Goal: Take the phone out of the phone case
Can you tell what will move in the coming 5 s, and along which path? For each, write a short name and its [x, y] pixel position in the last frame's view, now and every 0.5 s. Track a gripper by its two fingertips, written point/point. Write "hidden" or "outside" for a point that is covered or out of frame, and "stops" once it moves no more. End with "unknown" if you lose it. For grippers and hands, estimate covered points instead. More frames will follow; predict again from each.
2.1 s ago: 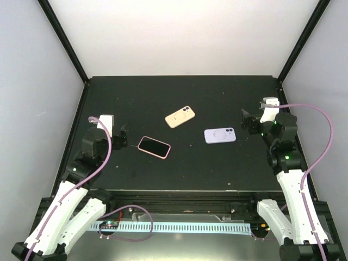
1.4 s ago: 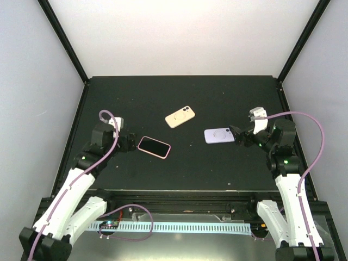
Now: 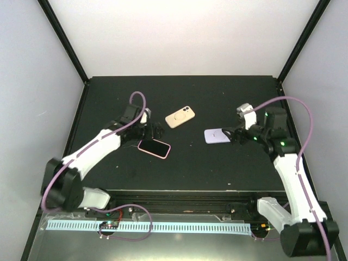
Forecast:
pink phone case: [154, 147] [154, 147] [154, 147] [154, 147] [154, 147] [163, 143] [175, 137] [183, 136] [184, 133] [182, 130] [178, 136]
blue phone with black screen: [154, 147] [154, 147] [154, 147] [154, 147] [154, 147] [163, 143] [175, 137] [183, 136] [184, 133] [182, 130] [178, 136]
left gripper: [162, 125]/[162, 136] [142, 125]/[143, 138] [126, 127]/[129, 140] [126, 126]/[128, 140] [125, 127]/[128, 140] [129, 128]/[132, 141] [135, 130]/[138, 141] [166, 127]/[167, 133] [176, 127]/[176, 132] [175, 127]/[174, 132] [175, 132]/[173, 134]
right gripper: [222, 129]/[233, 143] [190, 133]/[202, 141] [160, 140]/[169, 145] [153, 147]/[162, 153] [158, 143]/[153, 155] [170, 139]/[163, 150] [185, 136]/[177, 144] [191, 136]/[182, 144] [190, 135]/[181, 142] [191, 133]/[184, 142] [194, 135]/[191, 147]

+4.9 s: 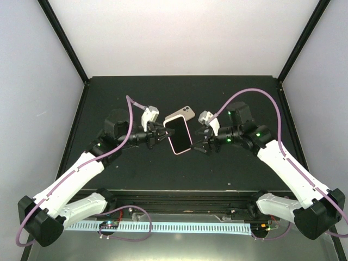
pink phone case: [178, 135] [182, 140] [181, 140] [181, 142] [181, 145] [181, 147] [182, 148] [181, 147] [181, 146] [181, 147] [181, 151]
blue phone with black screen: [178, 135] [182, 140] [181, 140] [181, 142] [181, 145] [181, 147] [182, 148] [181, 147] [181, 146] [181, 147] [181, 151]
left gripper: [175, 131]/[173, 134] [177, 136]/[176, 138] [178, 137]/[176, 139] [179, 138]/[177, 140] [180, 138]/[178, 141] [181, 139]/[178, 141] [181, 139]/[179, 142] [181, 138]/[178, 140] [180, 137]/[178, 140] [180, 138]/[178, 140] [181, 142]/[178, 144]
right gripper: [195, 133]/[191, 147] [191, 147]/[189, 150] [191, 147]/[189, 150] [192, 151]/[190, 154] [193, 156]/[191, 160] [195, 160]/[192, 165] stops

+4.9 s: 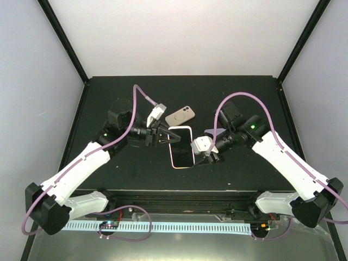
pink phone case: [181, 147] [179, 158] [177, 149] [176, 149] [176, 148] [175, 143] [176, 138] [177, 134] [183, 135] hidden hidden
blue phone with black screen: [181, 147] [179, 158] [177, 149] [176, 149] [176, 148] [175, 143] [176, 138] [177, 134] [183, 135] hidden hidden
left gripper: [181, 139]/[179, 141] [179, 149]/[177, 150] [176, 140]/[173, 143] [175, 140]/[173, 142] [175, 140]/[173, 142] [174, 135]/[172, 137] [175, 130]/[173, 133] [177, 126]/[175, 129] [174, 135]/[172, 142] [185, 142]/[183, 147] [189, 144]/[189, 147]
right gripper: [195, 163]/[192, 166] [197, 154]/[195, 161] [191, 156]/[194, 171] [191, 156]/[192, 169] [190, 157]/[189, 167] [188, 149]/[188, 156] [188, 142]/[188, 148] [189, 138]/[189, 144] [191, 138]/[190, 144] [192, 142]/[192, 148] [193, 143]/[193, 148]

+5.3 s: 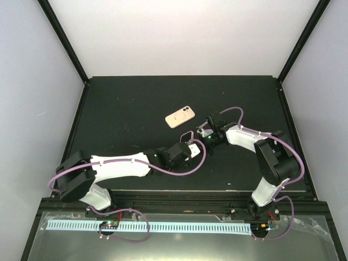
pink phone case: [186, 144] [186, 142] [186, 139] [188, 136] [199, 128] [219, 113] [220, 110] [224, 107] [235, 105] [245, 111] [247, 118]
blue phone with black screen: [186, 144] [186, 142] [185, 139] [181, 132] [167, 122] [149, 125] [148, 127] [143, 127] stops
left gripper: [188, 144]/[190, 146] [185, 141]/[188, 143] [183, 139]/[186, 141] [178, 134]/[181, 136] [164, 128]/[167, 129] [148, 132]/[152, 133] [148, 133]/[151, 133] [148, 130]/[142, 136] [156, 127]/[148, 135] [177, 125]/[170, 137] [187, 119]/[179, 129]
right gripper: [193, 142]/[193, 147] [193, 141]/[193, 146] [193, 139]/[193, 143] [194, 137]/[193, 141] [204, 132]/[202, 135] [222, 119]/[220, 121] [224, 117]/[222, 119] [228, 113]/[226, 115] [239, 109]/[237, 112] [250, 113]/[248, 116] [251, 118]/[248, 122]

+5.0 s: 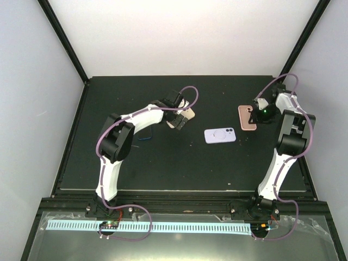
left gripper: [187, 119]/[179, 129] [188, 117]/[180, 128] [183, 131]/[175, 140] [176, 151]/[167, 158] [173, 150]/[169, 157] [174, 132]/[177, 140] [175, 114]/[184, 124] [177, 115]/[185, 126] [177, 115]/[186, 126] [177, 114]/[186, 125] [184, 116]/[188, 124]
right gripper: [251, 119]/[249, 122] [249, 117]/[245, 123] [242, 121]/[239, 125] [236, 125]/[235, 127] [235, 125]/[234, 127] [234, 126]/[233, 128] [233, 127]/[232, 129] [233, 127]/[232, 129] [233, 127]/[232, 129] [235, 123]/[229, 130] [218, 119]/[210, 134]

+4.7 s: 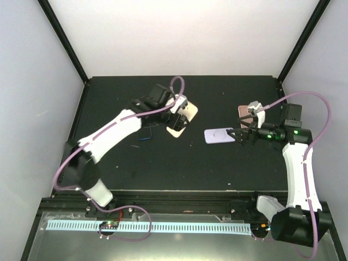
phone in beige case: [182, 119] [187, 116] [188, 115] [187, 116] [188, 117] [188, 117] [184, 115] [176, 120] [178, 136] stops
left gripper: [176, 114]/[186, 125] [189, 118]/[189, 123] [192, 119]/[189, 121] [189, 117]/[187, 120] [185, 114]/[183, 117] [185, 112]/[183, 116] [181, 110]/[180, 114] [175, 115]/[173, 118] [177, 131]/[175, 134] stops
right gripper: [237, 119]/[226, 131] [205, 119]/[199, 136] [192, 120]/[188, 134] [190, 123]/[186, 132] [188, 127]/[185, 132] [188, 127]/[185, 132] [189, 130]/[186, 135] [191, 137]/[187, 144] [193, 145]/[190, 157] [193, 152]/[191, 160] [193, 153]/[191, 158]

